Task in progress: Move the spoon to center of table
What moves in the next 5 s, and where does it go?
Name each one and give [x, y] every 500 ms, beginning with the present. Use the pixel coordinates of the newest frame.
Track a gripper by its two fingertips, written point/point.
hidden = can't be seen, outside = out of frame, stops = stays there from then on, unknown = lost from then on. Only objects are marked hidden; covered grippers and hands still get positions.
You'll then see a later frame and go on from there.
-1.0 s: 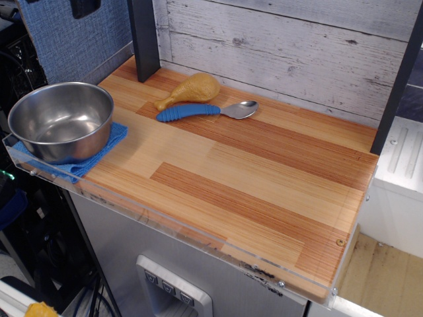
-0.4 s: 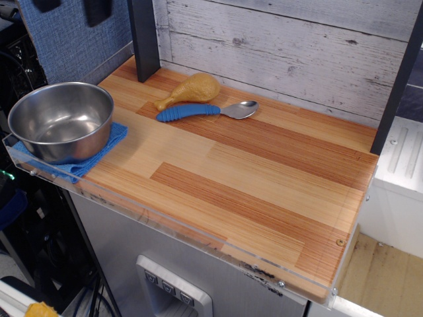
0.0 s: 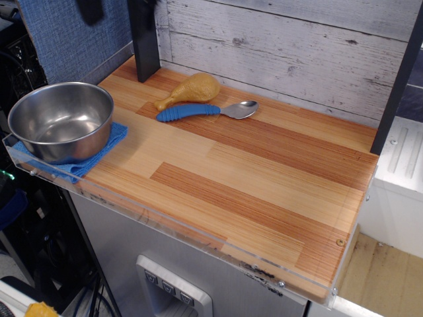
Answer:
blue-handled spoon: [206, 111] [206, 111] [206, 111] [206, 111] [206, 111] [205, 109] [204, 105] [199, 109] [194, 112] [190, 68] [194, 83]
black robot gripper: [93, 23]/[144, 32] [137, 69]/[178, 79] [151, 85]/[187, 95] [165, 101]/[200, 113] [176, 111]/[208, 124] [176, 110]/[208, 122] [177, 109]/[203, 122] [174, 110]/[194, 119] [172, 112]/[184, 116] [168, 65]/[182, 69] [170, 78]/[187, 83]

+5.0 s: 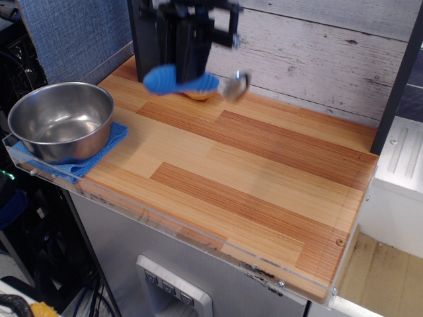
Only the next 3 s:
blue-handled spoon: [194, 83] [196, 132] [202, 166] [203, 167] [206, 165] [212, 162] [211, 160]
black robot gripper: [170, 78]/[187, 83] [174, 123]/[189, 130] [182, 160]/[196, 168] [184, 163]/[196, 170] [184, 166]/[196, 172] [189, 170]/[199, 177] [187, 170]/[198, 176]

